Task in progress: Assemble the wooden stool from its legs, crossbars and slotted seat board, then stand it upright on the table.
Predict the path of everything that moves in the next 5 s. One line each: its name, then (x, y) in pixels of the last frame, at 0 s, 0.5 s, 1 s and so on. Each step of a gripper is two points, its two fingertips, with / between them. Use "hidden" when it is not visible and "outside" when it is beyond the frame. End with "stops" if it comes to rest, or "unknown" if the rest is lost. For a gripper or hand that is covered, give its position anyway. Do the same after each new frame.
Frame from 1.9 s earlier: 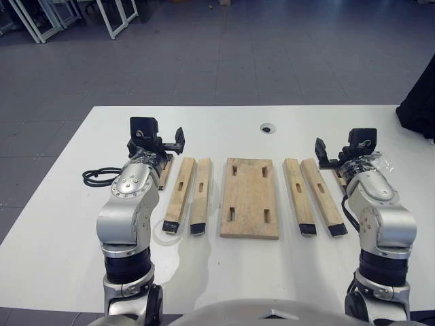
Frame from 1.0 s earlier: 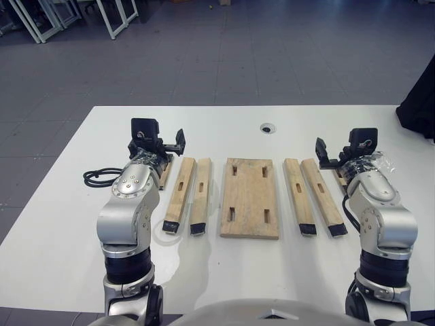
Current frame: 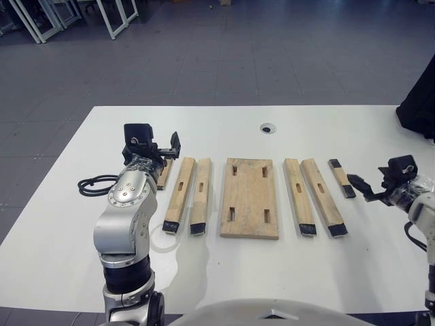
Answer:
short wooden crossbar with black ends: (342, 178) (342, 178) (341, 178) (321, 159) (275, 110) (238, 115) (233, 119) (224, 116) (184, 122) (171, 162) (170, 164)
left gripper: (135, 132)/(176, 132) (136, 132)/(177, 131) (138, 131)/(178, 130) (161, 119)/(194, 119) (216, 92)/(227, 92) (230, 92)/(239, 94) (229, 98)/(239, 101) (221, 100)/(226, 103) (179, 107)/(185, 109) (164, 150)/(173, 151) (162, 152)/(172, 153)
right gripper: (347, 175)/(379, 168) (338, 185)/(364, 180) (334, 190)/(353, 187) (321, 171)/(331, 167) (276, 128)/(288, 122) (242, 132)/(254, 126) (237, 138)/(249, 131) (239, 139)/(254, 131) (250, 145)/(276, 134) (272, 150)/(302, 148) (272, 152)/(302, 149)

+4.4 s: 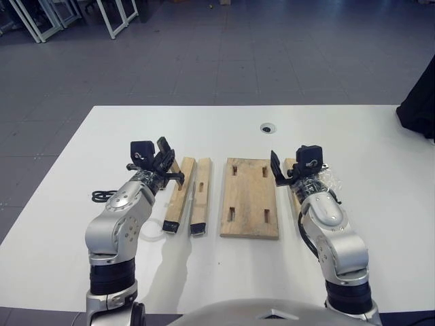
slotted wooden leg with black tip: (179, 195) (179, 195) (179, 195) (179, 195) (178, 194) (179, 193) (179, 189) stops
left gripper: (164, 149)/(173, 150) (163, 152)/(172, 153) (161, 154)/(170, 155) (161, 156)/(170, 157) (162, 158)/(172, 158) (163, 159)/(173, 159) (161, 158)/(175, 158) (150, 122)/(169, 122) (136, 67)/(157, 66) (151, 95)/(173, 94) (158, 210)/(184, 211)
right gripper: (272, 150)/(302, 147) (272, 152)/(302, 148) (272, 153)/(302, 149) (272, 154)/(302, 150) (271, 155)/(302, 151) (272, 153)/(302, 149) (272, 150)/(303, 145) (273, 148)/(304, 143) (273, 147)/(304, 142) (275, 144)/(305, 139) (277, 149)/(308, 144)

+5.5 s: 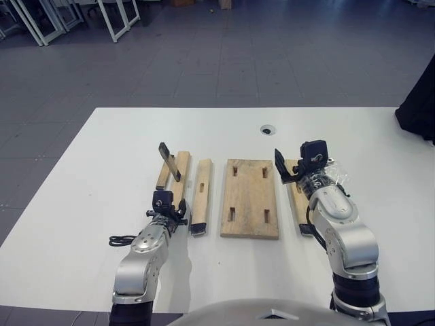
short wooden crossbar with black ends: (170, 162) (185, 127) (200, 93) (211, 65) (217, 75) (225, 85) (241, 95) (257, 105) (260, 133) (256, 151) (248, 159)
slotted wooden leg with black tip: (178, 187) (206, 150) (234, 113) (256, 81) (262, 91) (269, 101) (280, 110) (290, 119) (289, 145) (286, 159) (281, 165)
slotted wooden seat board: (249, 198) (249, 198) (249, 198) (249, 198) (249, 198) (249, 200) (244, 206) (240, 212) (236, 218) stops
left gripper: (165, 199)/(184, 199) (189, 175)/(204, 175) (213, 150)/(225, 150) (232, 130)/(241, 130) (234, 141)/(245, 142) (233, 153)/(246, 158) (224, 172)/(233, 188) (216, 192)/(220, 219) (210, 199)/(211, 229) stops
right gripper: (276, 148)/(307, 142) (264, 129)/(287, 125) (252, 110)/(267, 108) (241, 94)/(250, 94) (241, 107)/(248, 105) (242, 119)/(249, 116) (254, 126)/(261, 123) (266, 134)/(272, 130) (269, 157)/(274, 152) (266, 174)/(273, 166) (260, 183)/(270, 171)

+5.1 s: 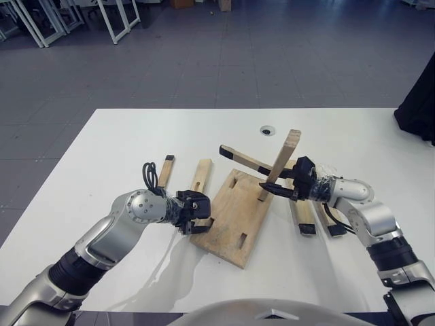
short wooden crossbar with black ends: (246, 160) (252, 156) (258, 151) (262, 147) (260, 154) (271, 152) (271, 152) (266, 152) (257, 153) stops
slotted wooden leg with black tip: (279, 166) (285, 162) (290, 157) (294, 154) (295, 160) (304, 162) (304, 162) (300, 158) (292, 149) (287, 146) (287, 146)
slotted wooden seat board: (235, 217) (239, 216) (242, 214) (245, 213) (245, 213) (247, 215) (247, 215) (252, 216) (261, 219) stops
slotted wooden leg with black tip: (324, 197) (324, 197) (324, 197) (324, 197) (324, 197) (324, 197) (323, 197) (327, 188) (339, 124) (304, 63) (228, 103)
left gripper: (209, 200)/(210, 228) (211, 199)/(214, 227) (213, 198)/(218, 225) (215, 197)/(222, 223) (214, 197)/(221, 223) (216, 194)/(225, 219) (201, 184)/(212, 209) (205, 190)/(214, 216) (225, 191)/(233, 218) (229, 148)/(239, 162) (238, 121)/(240, 123)
right gripper: (259, 184)/(270, 172) (285, 151)/(301, 135) (311, 118)/(332, 99) (350, 33)/(383, 24) (291, 74)/(316, 75) (350, 100)/(376, 104) (328, 169)/(352, 167) (319, 202)/(340, 197) (332, 150)/(350, 150) (309, 113)/(326, 110) (251, 156)/(266, 142)

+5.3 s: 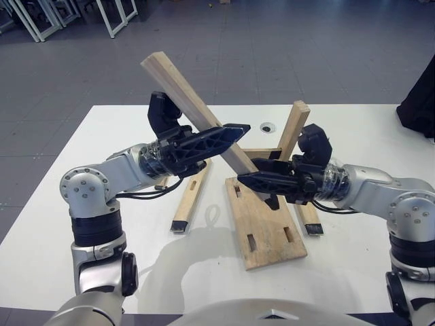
short wooden crossbar with black ends: (254, 154) (254, 154) (254, 154) (253, 154) (250, 155) (246, 156) (245, 156) (245, 154) stops
slotted wooden leg with black tip: (287, 146) (287, 146) (287, 146) (286, 146) (281, 145) (278, 145) (278, 146) (277, 143) (280, 142) (279, 141) (276, 140)
slotted wooden seat board: (264, 219) (264, 219) (264, 219) (264, 219) (264, 219) (261, 219) (258, 218) (257, 215) (257, 213) (254, 210) (253, 209)
slotted wooden leg with black tip: (212, 130) (196, 133) (181, 138) (194, 158) (204, 164) (209, 161) (214, 159) (214, 156) (217, 153) (216, 150) (214, 149)
left gripper: (250, 126)/(243, 130) (231, 126)/(227, 129) (208, 126)/(209, 132) (215, 149)/(221, 159) (223, 157)/(228, 168) (226, 157)/(232, 170) (231, 156)/(236, 170) (231, 154)/(236, 167) (233, 151)/(238, 164) (232, 149)/(237, 162) (230, 148)/(234, 161)
right gripper: (237, 178)/(251, 160) (250, 179)/(260, 158) (279, 196)/(289, 172) (285, 237)/(296, 208) (290, 241)/(297, 211) (293, 238)/(299, 208) (269, 202)/(278, 181) (231, 153)/(241, 145) (259, 157)/(269, 149) (292, 147)/(307, 140) (280, 167)/(293, 158)

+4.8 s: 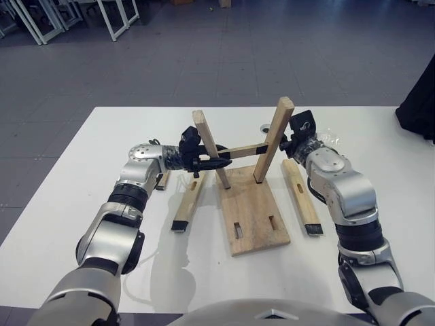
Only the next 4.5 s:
short wooden crossbar with black ends: (243, 151) (249, 150) (253, 149) stops
slotted wooden leg with black tip: (274, 140) (279, 140) (285, 139) stops
slotted wooden leg with black tip: (211, 149) (217, 147) (221, 144) stops
short wooden crossbar with black ends: (164, 171) (164, 171) (164, 171) (164, 171) (164, 171) (159, 172) (167, 108) (234, 67) (257, 84) (258, 85)
left gripper: (228, 149)/(232, 162) (228, 149)/(231, 164) (213, 157)/(213, 179) (155, 156)/(183, 162) (145, 179)/(169, 182) (149, 183)/(162, 183) (158, 135)/(174, 136) (213, 99)/(230, 107) (234, 112)/(250, 120) (235, 115)/(251, 123)
right gripper: (264, 132)/(280, 124) (289, 201)/(297, 189) (267, 215)/(275, 204) (269, 198)/(280, 190) (271, 194)/(282, 185) (271, 191)/(281, 181) (263, 158)/(272, 152) (248, 94)/(258, 93) (243, 70)/(255, 69) (242, 67)/(254, 67)

